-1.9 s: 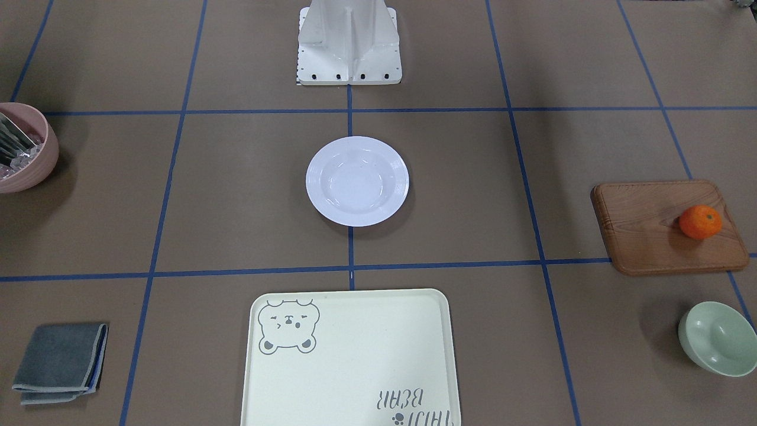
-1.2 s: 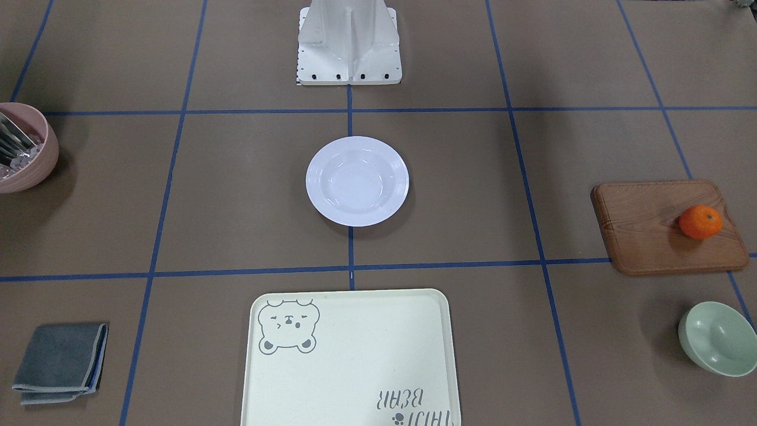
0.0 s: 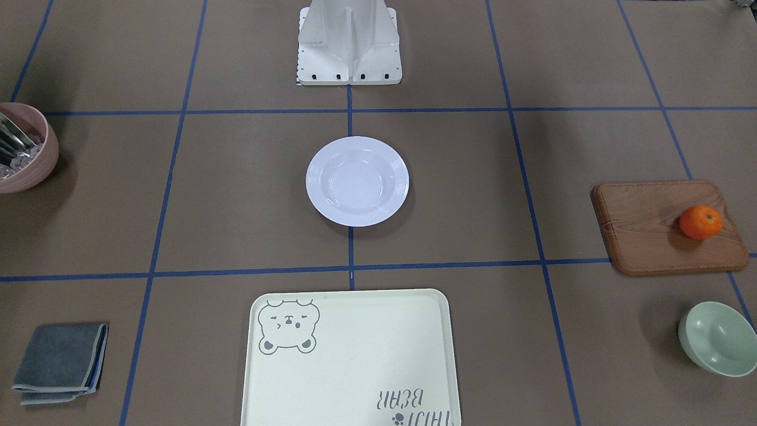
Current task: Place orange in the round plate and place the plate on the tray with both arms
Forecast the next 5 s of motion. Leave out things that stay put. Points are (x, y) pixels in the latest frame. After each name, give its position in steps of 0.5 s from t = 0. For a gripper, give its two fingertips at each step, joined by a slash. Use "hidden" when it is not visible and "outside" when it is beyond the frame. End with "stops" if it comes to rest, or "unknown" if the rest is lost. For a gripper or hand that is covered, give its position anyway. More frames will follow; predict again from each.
orange: (700, 221) (700, 221) (700, 221) (699, 222) (697, 223) (695, 224) (670, 224) (572, 219) (415, 196) (391, 188) (372, 180)
robot's left gripper: outside outside outside/(718, 209) (738, 221)/(697, 219) (720, 223)/(680, 220) (710, 230)/(676, 227) (688, 232)/(655, 227) (588, 229)/(553, 228) (431, 198)/(398, 202) (376, 183)/(345, 186) (372, 176)/(340, 179)
robot's right gripper: outside outside outside outside outside outside outside outside (20, 179)/outside (28, 179)/outside (32, 179)/outside

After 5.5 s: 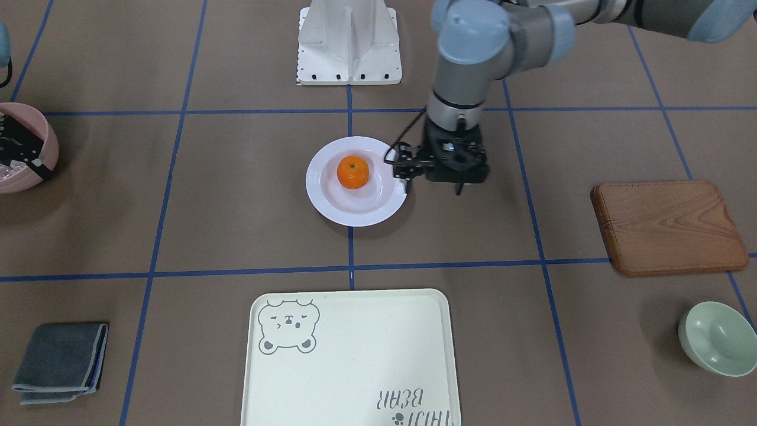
orange: (352, 172) (352, 172) (352, 172) (352, 172) (356, 175) (359, 178) (368, 182) (383, 187) stops
white round plate: (357, 181) (357, 181) (357, 181) (357, 181) (362, 184) (366, 187) (372, 191) (379, 194) stops
robot's left gripper: (455, 193)/(409, 191) (692, 221)/(636, 215) outside outside outside stops
robot's right gripper: (55, 178)/(5, 199) (145, 173)/(104, 184) (266, 163)/(235, 165) (334, 146)/(308, 148) (348, 160)/(321, 161) (351, 173)/(329, 172) (347, 177)/(333, 177) (341, 176)/(331, 176) (347, 181)/(329, 179) (356, 186)/(341, 184) (357, 189)/(346, 188)

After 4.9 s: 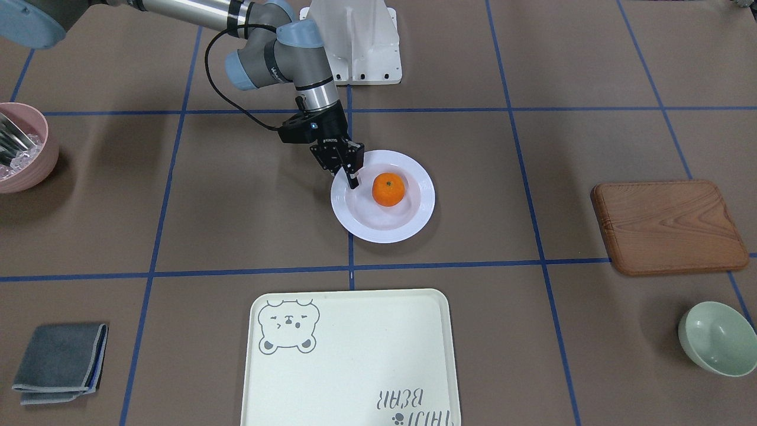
orange: (388, 189) (391, 189) (393, 199) (390, 226) (382, 270) (375, 313) (370, 335) (364, 357) (357, 368) (347, 368) (343, 368)
white round plate: (383, 196) (385, 196) (380, 197) (372, 218) (363, 259) (354, 300) (353, 324) (352, 348) (351, 360) stops
robot's right gripper: (358, 189)/(345, 187) (357, 186)/(349, 185) (356, 173)/(353, 173) (347, 184)/(345, 184) (332, 202)/(330, 202) (329, 267)/(326, 266) (342, 319)/(340, 317) (327, 330)/(320, 327) (307, 303)/(264, 292) (175, 305)/(120, 307) outside

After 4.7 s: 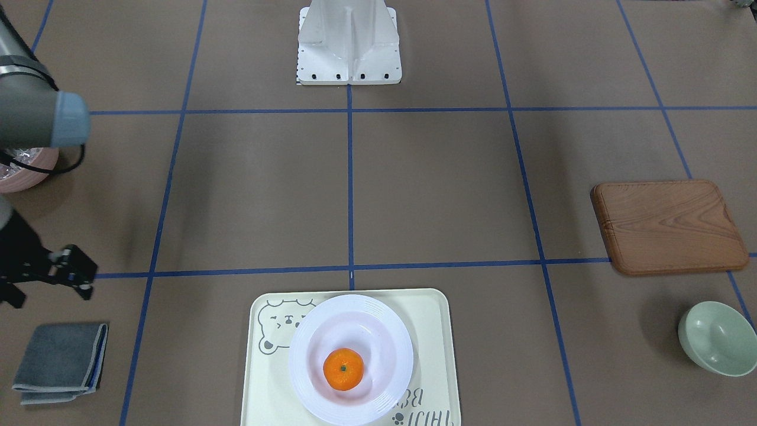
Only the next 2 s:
robot's right gripper: (92, 292)/(30, 299) outside outside outside outside

